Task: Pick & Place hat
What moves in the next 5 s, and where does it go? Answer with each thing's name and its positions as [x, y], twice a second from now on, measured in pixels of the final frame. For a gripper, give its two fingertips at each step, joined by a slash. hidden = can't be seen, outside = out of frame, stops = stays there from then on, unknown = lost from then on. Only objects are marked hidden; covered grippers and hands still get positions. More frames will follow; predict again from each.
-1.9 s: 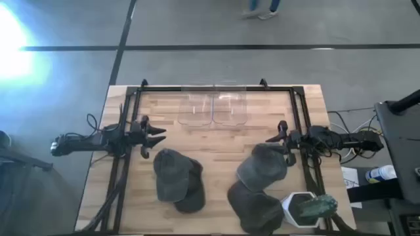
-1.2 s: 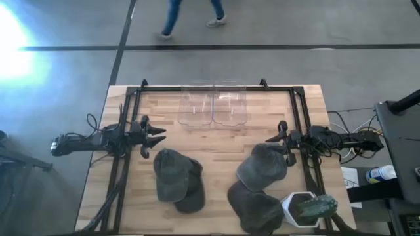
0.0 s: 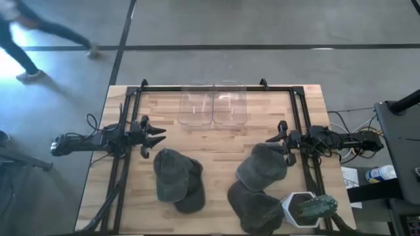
robot's left gripper: [165, 132]/[166, 137] [166, 132]/[166, 137] [166, 132]/[166, 137] [165, 131]/[166, 136] [163, 126]/[161, 127] [160, 124]/[158, 124] [160, 162]/[160, 164] [152, 191]/[154, 194] [157, 211]/[160, 213] [169, 211]/[172, 211] [166, 205]/[172, 207]
robot's right gripper: [266, 147]/[265, 142] [267, 143]/[265, 141] [267, 139]/[265, 139] [251, 139]/[252, 139] [231, 149]/[233, 148] [218, 150]/[220, 149] [211, 154]/[214, 152] [212, 154]/[215, 152] stops

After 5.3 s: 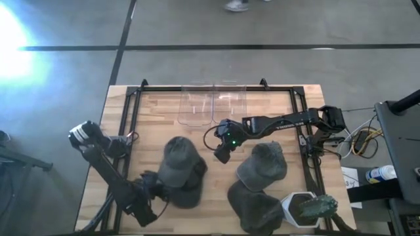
gray baseball cap: [178, 161] [184, 150] [187, 146] [187, 147] [187, 148] [187, 144] [191, 126] [189, 92] [192, 101] [191, 108] [190, 108]
robot's left gripper: [163, 186]/[169, 187] [172, 163]/[177, 164] [178, 158]/[182, 158] [179, 161]/[183, 161] [180, 158]/[184, 158] [182, 155]/[182, 155] [183, 139]/[184, 140] [187, 102]/[187, 102] [196, 109]/[196, 110] [193, 109]/[199, 111] [176, 151]/[181, 156]
robot's right gripper: [214, 155]/[216, 152] [213, 154]/[214, 151] [213, 154]/[214, 151] [213, 154]/[214, 151] [213, 154]/[214, 151] [215, 154]/[216, 151] [221, 132]/[223, 128] [238, 118]/[242, 115] [241, 125]/[244, 123] [241, 131]/[244, 128] [248, 144]/[250, 141]

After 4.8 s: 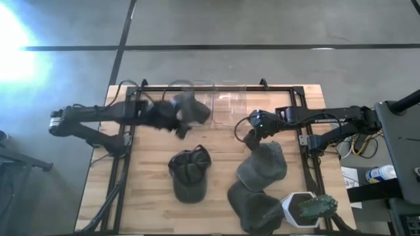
black baseball cap: [190, 174] [190, 174] [189, 174] [188, 174] [191, 175] [193, 175] [199, 165] [196, 127] [214, 100] [220, 100] [227, 99]
robot's left gripper: [186, 124]/[191, 127] [166, 179]/[172, 183] [177, 194]/[184, 196] [173, 193]/[180, 195] [168, 190]/[175, 192] [179, 189]/[185, 191] [188, 185]/[188, 185] [192, 147]/[192, 147] [204, 118]/[204, 118] [210, 118]/[210, 118] [216, 116]/[216, 116]
robot's right gripper: [247, 137]/[249, 134] [239, 146]/[241, 143] [232, 152]/[234, 149] [231, 152]/[234, 149] [232, 152]/[234, 149] [232, 152]/[234, 149] [232, 152]/[234, 149] [234, 140]/[235, 137] [234, 127]/[236, 124] [234, 124]/[236, 121] [233, 121]/[234, 121]

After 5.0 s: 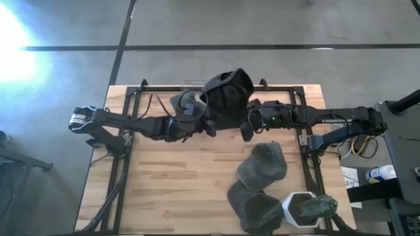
black baseball cap: [227, 99] [224, 97] [222, 95] [222, 91] [221, 85] [227, 83] [234, 84] [237, 84] [230, 88] [229, 103] [230, 104]
robot's left gripper: [216, 116]/[216, 116] [215, 114]/[215, 114] [210, 109]/[211, 109] [212, 108]/[212, 108] [208, 98]/[208, 98] [220, 103]/[220, 103] [223, 103]/[224, 103] [202, 121]/[206, 123] [176, 129]/[181, 133] [173, 131]/[178, 135] [173, 128]/[178, 132]
robot's right gripper: [233, 121]/[234, 121] [233, 118]/[233, 118] [240, 115]/[242, 113] [239, 112]/[243, 109] [240, 111]/[245, 108] [239, 110]/[243, 106] [242, 108]/[242, 107] [252, 108]/[252, 108] [249, 106]/[249, 106] [240, 112]/[241, 112] [241, 115]/[242, 115]

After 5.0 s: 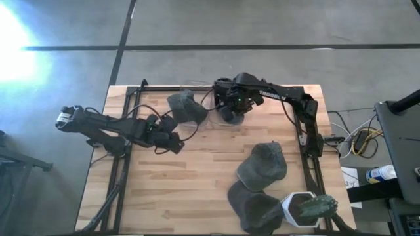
gray baseball cap: [262, 167] [262, 167] [262, 167] [262, 167] [262, 167] [248, 169] [232, 159] [227, 151] stops
black baseball cap: [256, 208] [256, 208] [256, 208] [256, 209] [255, 210] [241, 212] [231, 212] stops
robot's left gripper: [173, 128]/[178, 132] [175, 127]/[180, 132] [177, 127]/[182, 131] [177, 127]/[182, 131] [187, 143]/[190, 148] [190, 163]/[193, 166] [186, 166]/[189, 167] [191, 157]/[194, 157] [200, 155]/[203, 155] [201, 153]/[204, 152] [212, 156]/[215, 156]
robot's right gripper: [241, 115]/[242, 115] [241, 113]/[244, 112] [216, 110]/[218, 108] [239, 138]/[241, 136] [256, 174]/[257, 170] [262, 178]/[264, 176] [226, 159]/[227, 158] [225, 156]/[227, 155] [227, 157]/[229, 156] stops

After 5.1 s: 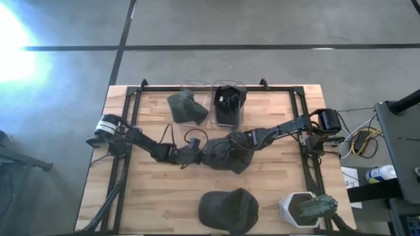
gray baseball cap: [228, 153] [219, 146] [192, 108] [180, 96] [187, 105] [188, 109] stops
black baseball cap: [230, 211] [230, 211] [230, 211] [230, 211] [230, 211] [230, 211] [230, 211] [230, 211] [230, 211] [231, 208] [232, 196]
robot's left gripper: [215, 155]/[217, 155] [208, 146]/[208, 146] [182, 117]/[182, 117] [175, 104]/[175, 104] [185, 115]/[185, 115] [177, 110]/[181, 110] [178, 113]/[183, 117] [190, 174]/[192, 178] [189, 203]/[192, 207] [195, 204]/[199, 207] [206, 194]/[210, 196]
robot's right gripper: [227, 159]/[229, 158] [227, 151]/[228, 149] [242, 119]/[244, 117] [237, 128]/[238, 126] [233, 136]/[234, 134] [233, 135]/[235, 134] [235, 150]/[236, 148] [239, 181]/[240, 179] [244, 196]/[244, 195] [235, 197]/[236, 195] [227, 188]/[228, 187]

